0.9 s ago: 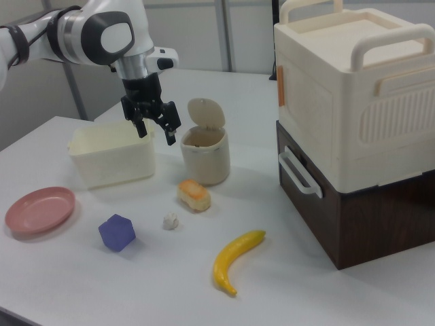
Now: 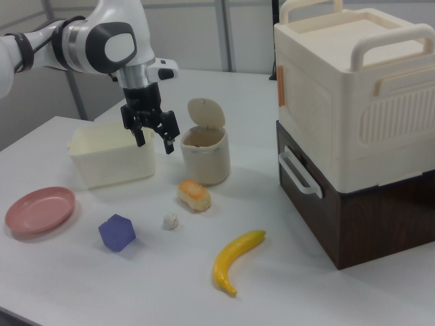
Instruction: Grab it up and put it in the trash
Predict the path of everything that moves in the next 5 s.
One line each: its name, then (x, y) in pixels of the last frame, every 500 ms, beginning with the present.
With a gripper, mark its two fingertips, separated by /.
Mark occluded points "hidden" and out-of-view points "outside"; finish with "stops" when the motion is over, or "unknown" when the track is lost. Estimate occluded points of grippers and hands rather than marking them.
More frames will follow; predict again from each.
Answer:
white crumpled paper ball: (171, 221) (171, 221) (171, 221) (171, 220) (172, 219) (173, 218) (177, 181) hidden hidden hidden hidden
gripper: (171, 153)/(145, 147) (171, 158)/(144, 153) (172, 187)/(145, 182) (175, 209)/(150, 206) (180, 218)/(161, 215) (176, 221)/(168, 220) (179, 186)/(177, 186) (199, 115)/(195, 114) (213, 121)/(190, 113) (184, 141)/(157, 134) (165, 141)/(137, 135)

